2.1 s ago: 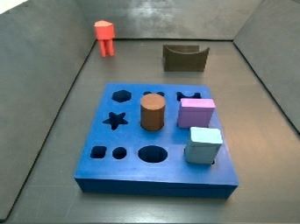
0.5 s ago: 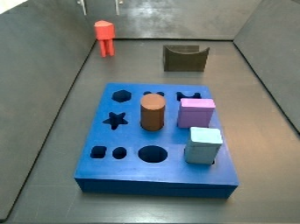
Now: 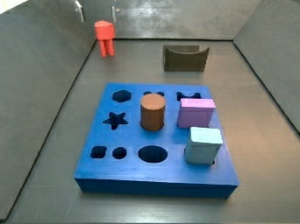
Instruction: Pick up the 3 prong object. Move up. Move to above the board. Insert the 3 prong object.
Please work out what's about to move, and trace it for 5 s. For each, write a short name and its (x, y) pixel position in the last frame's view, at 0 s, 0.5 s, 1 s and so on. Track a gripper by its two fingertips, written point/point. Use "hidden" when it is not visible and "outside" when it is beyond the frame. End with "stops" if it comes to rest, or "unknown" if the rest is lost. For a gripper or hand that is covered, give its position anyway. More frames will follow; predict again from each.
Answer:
red three-prong peg: (105, 37) (105, 37) (104, 37) (102, 37) (101, 37) (101, 35) (100, 31) (101, 19) (104, 9) hidden hidden
gripper: (113, 22)/(87, 23) (113, 26)/(86, 26) (113, 31)/(87, 31) (116, 36)/(90, 35) (109, 35)/(97, 34) (108, 34)/(97, 34) (108, 28)/(96, 28) (107, 18)/(95, 18) (112, 4)/(100, 4) outside outside

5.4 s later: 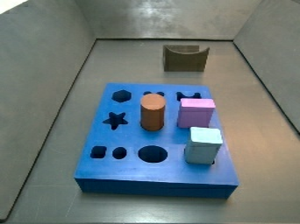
red three-prong peg: hidden hidden hidden hidden hidden (135, 0) (145, 6) (157, 21) (155, 33) (153, 61) (159, 69)
gripper: outside outside outside outside outside outside outside (175, 12)/(150, 9) (172, 29)/(148, 25) (166, 65)/(149, 59) (170, 74)/(158, 66)

